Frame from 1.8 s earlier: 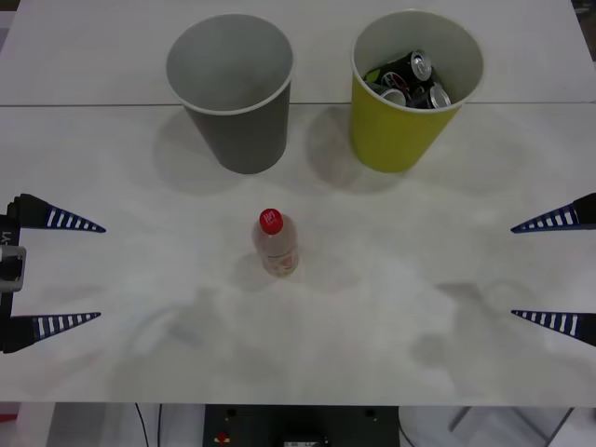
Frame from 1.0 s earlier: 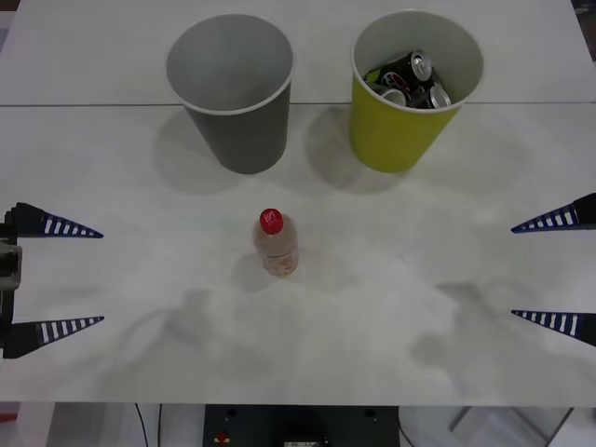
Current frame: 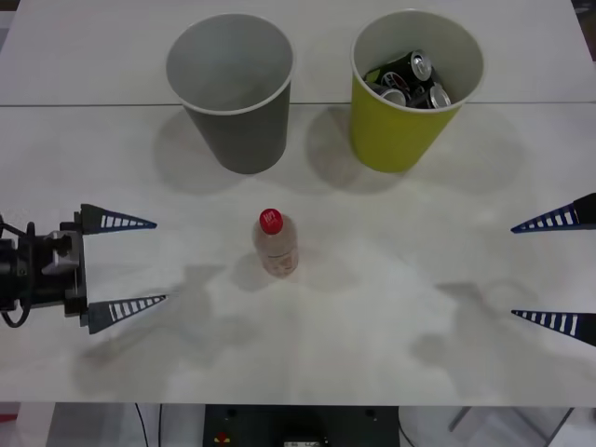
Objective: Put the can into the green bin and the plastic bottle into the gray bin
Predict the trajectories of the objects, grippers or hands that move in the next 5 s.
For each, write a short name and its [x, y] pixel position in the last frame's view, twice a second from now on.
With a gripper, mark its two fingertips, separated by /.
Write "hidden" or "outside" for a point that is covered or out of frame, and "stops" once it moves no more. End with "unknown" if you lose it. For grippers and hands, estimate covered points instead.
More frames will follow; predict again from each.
clear plastic bottle with red cap: [276, 244] [276, 244] [276, 244] [276, 244] [276, 244] [276, 244] [279, 245] [288, 241] [248, 225] [197, 206] [154, 200]
left gripper: [156, 225]/[167, 296] [184, 221]/[198, 287] [214, 217]/[229, 282] [246, 215]/[263, 281] [273, 210]/[291, 275] [294, 206]/[313, 270] [303, 219]/[316, 258] [303, 224]/[312, 253] [263, 212]/[271, 237] [213, 195]/[220, 217] [172, 188]/[179, 214]

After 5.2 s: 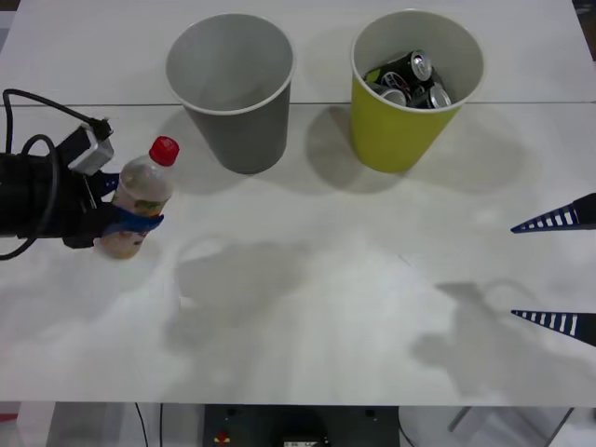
clear plastic bottle with red cap: [138, 200] [110, 136] [116, 66] [152, 21] [200, 5] [229, 4] [229, 54] [240, 98] [247, 103] stops
left gripper: [157, 186]/[164, 216] [140, 129]/[142, 154] [148, 66]/[151, 85] [186, 19]/[189, 35] [232, 4]/[235, 21] [257, 6]/[261, 23] [258, 4]/[267, 25] [211, 0]/[227, 39] [127, 37]/[144, 92] [82, 99]/[85, 169] [89, 145]/[84, 223]

